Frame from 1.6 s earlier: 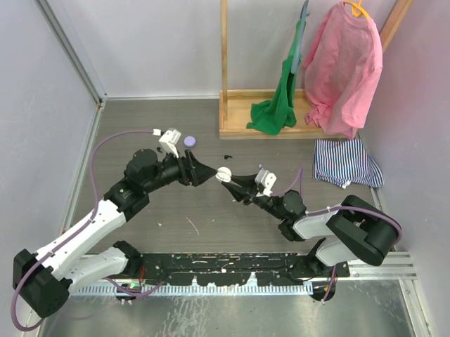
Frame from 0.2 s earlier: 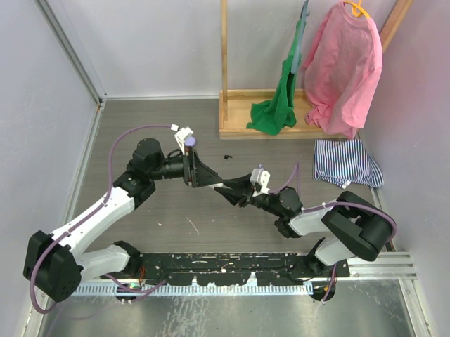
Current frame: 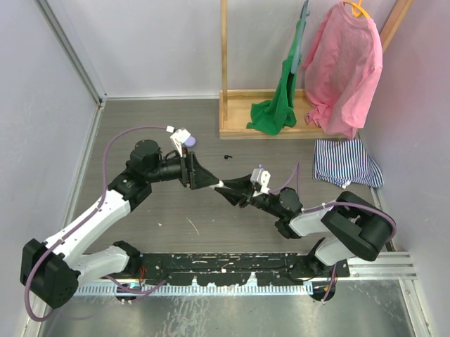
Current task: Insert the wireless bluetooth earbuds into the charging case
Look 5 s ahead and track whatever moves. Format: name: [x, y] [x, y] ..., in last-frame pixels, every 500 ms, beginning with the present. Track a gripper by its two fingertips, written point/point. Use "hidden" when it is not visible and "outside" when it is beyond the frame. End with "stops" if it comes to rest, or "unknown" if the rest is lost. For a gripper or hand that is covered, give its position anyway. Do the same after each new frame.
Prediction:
white charging case: [217, 184] [237, 181] [257, 178] [288, 178] [295, 181] [300, 183] [300, 183] [300, 183] hidden hidden hidden
robot's left gripper: [212, 175]/[219, 179] [171, 172]/[192, 176] [141, 174]/[168, 179] [130, 177]/[159, 181] [129, 177]/[157, 181] [129, 178]/[157, 181] [131, 177]/[159, 179] [128, 171]/[155, 168] [119, 173]/[143, 163] [119, 165]/[140, 156] [126, 168]/[141, 163]
robot's right gripper: [216, 186]/[218, 180] [226, 184]/[230, 179] [255, 180]/[260, 179] [286, 178]/[290, 180] [295, 179]/[299, 183] [298, 180]/[309, 192] [298, 177]/[315, 192] [288, 178]/[308, 184] [286, 180]/[306, 185] stops

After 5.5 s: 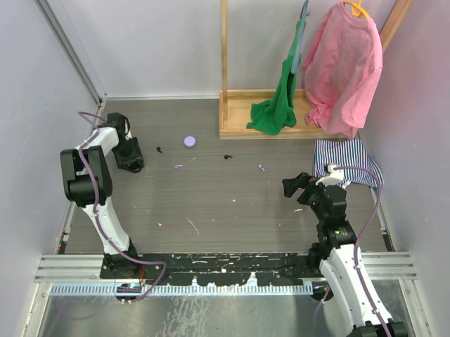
black charging case: [134, 167] [160, 171] [181, 175] hidden hidden hidden hidden hidden [226, 177] stops
robot's left gripper: [131, 170]/[142, 166] [143, 163]/[155, 160] [182, 177]/[194, 180] [202, 183]/[211, 192] [212, 186]/[216, 199] [217, 190]/[219, 203] [218, 190]/[220, 203] [213, 180]/[220, 201] [204, 171]/[218, 186] [212, 166]/[222, 176] [221, 167]/[224, 171]
robot's right gripper: [284, 181]/[304, 186] [273, 185]/[292, 187] [256, 186]/[271, 186] [245, 182]/[258, 182] [228, 186]/[238, 183] [219, 193]/[226, 189] [217, 196]/[221, 194] [220, 191]/[223, 190] [228, 178]/[231, 176] [229, 174]/[230, 171] [229, 173]/[229, 170]

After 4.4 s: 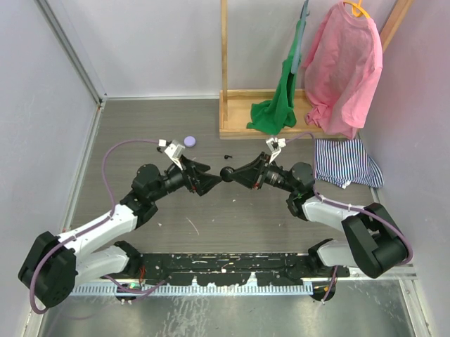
black charging case: [226, 174] [226, 174] [226, 174] [226, 176] [225, 183] [224, 188] [223, 189] [223, 189] [223, 188] stops
robot's left gripper: [210, 167]/[221, 177] [221, 167]/[224, 171] [223, 171]/[224, 173] [221, 169]/[223, 172] [222, 180]/[223, 184] [221, 183]/[221, 187] [220, 186]/[221, 190] [218, 183]/[221, 195] [216, 178]/[222, 192] [214, 174]/[221, 187] [212, 170]/[221, 183]
robot's right gripper: [229, 175]/[230, 172] [229, 173]/[229, 170] [229, 175]/[229, 172] [228, 183]/[231, 169] [228, 193]/[229, 176] [224, 196]/[224, 182] [222, 195]/[222, 186] stops

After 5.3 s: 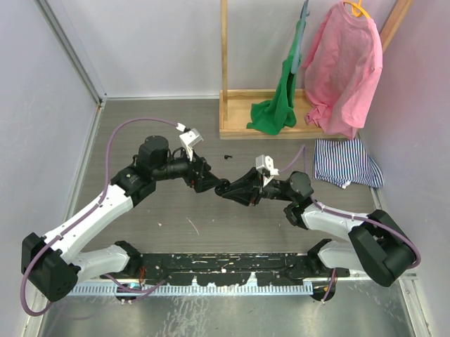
black charging case: [222, 187] [229, 185] [235, 183] [237, 182] [237, 181] [237, 182] [237, 183] [236, 184] stops
black earbud: hidden hidden hidden [160, 150] [160, 150] [160, 150] [160, 150] [166, 155] [173, 161] hidden hidden
robot's left gripper: [210, 168]/[221, 181] [191, 155]/[210, 162] [158, 152]/[178, 148] [146, 147]/[160, 142] [153, 145]/[160, 143] [156, 147]/[161, 146] [157, 149]/[161, 149] [159, 155]/[162, 154] [174, 160]/[178, 160] [188, 171]/[192, 172] [203, 195]/[206, 197]
robot's right gripper: [222, 194]/[223, 188] [227, 191]/[229, 186] [234, 190]/[236, 185] [235, 187]/[238, 182] [235, 187]/[238, 182] [235, 188]/[238, 183] [235, 189]/[238, 184] [235, 190]/[237, 185] stops

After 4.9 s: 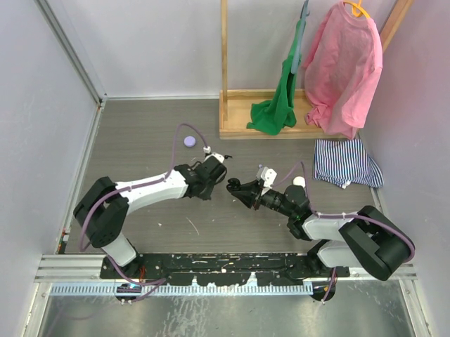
robot's left gripper: [201, 192]/[205, 193] [203, 206]/[206, 208] [195, 205]/[208, 211] [193, 203]/[209, 206] [196, 206]/[205, 207] [198, 207]/[205, 207] [199, 207]/[206, 207] [198, 208]/[205, 208] [197, 210]/[202, 210] [197, 209]/[201, 209] [198, 201]/[202, 201]

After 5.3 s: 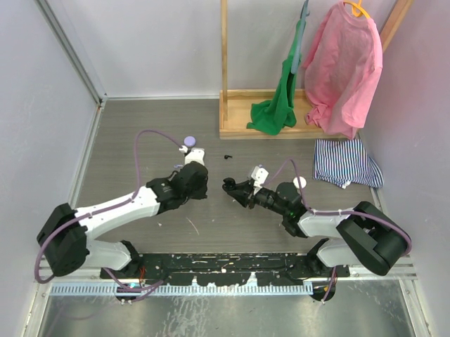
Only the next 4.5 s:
black charging case: [229, 185] [229, 179] [230, 175] [232, 175] stops
robot's left gripper: [201, 187]/[205, 188] [207, 171]/[211, 171] [221, 169]/[224, 171] [230, 168]/[232, 170] [232, 169]/[235, 171] [234, 173]/[236, 175] [231, 173]/[234, 175] [230, 172]/[233, 174] [229, 170]/[231, 173] [227, 169]/[230, 172]
robot's right gripper: [228, 191]/[231, 186] [227, 185]/[230, 180] [228, 181]/[231, 176] [229, 181]/[232, 175] stops

